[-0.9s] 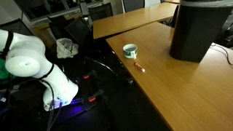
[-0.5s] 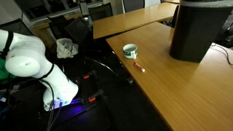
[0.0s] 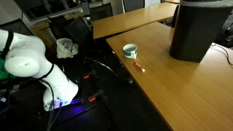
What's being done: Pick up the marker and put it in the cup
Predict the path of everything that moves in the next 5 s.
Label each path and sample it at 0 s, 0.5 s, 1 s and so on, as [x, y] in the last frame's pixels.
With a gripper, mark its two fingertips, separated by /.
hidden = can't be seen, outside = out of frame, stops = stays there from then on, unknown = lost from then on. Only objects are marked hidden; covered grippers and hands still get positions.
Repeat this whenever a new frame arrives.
red and white marker: [139, 67] [139, 67] [139, 67] [139, 67] [139, 67] [139, 67] [139, 67] [138, 67] [136, 64] [133, 55] [129, 46]
gripper: [91, 24]/[90, 21] [109, 35]/[112, 28] [125, 50]/[131, 42] [131, 61]/[140, 55] [133, 65]/[142, 61] [137, 67]/[142, 65] [137, 69]/[141, 67] [138, 69]/[140, 68] [139, 67]/[141, 66] [136, 55]/[138, 53] [130, 48]/[131, 47]

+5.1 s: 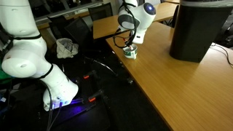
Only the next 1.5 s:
red and white marker: [128, 44] [128, 44] [129, 47] [130, 50]

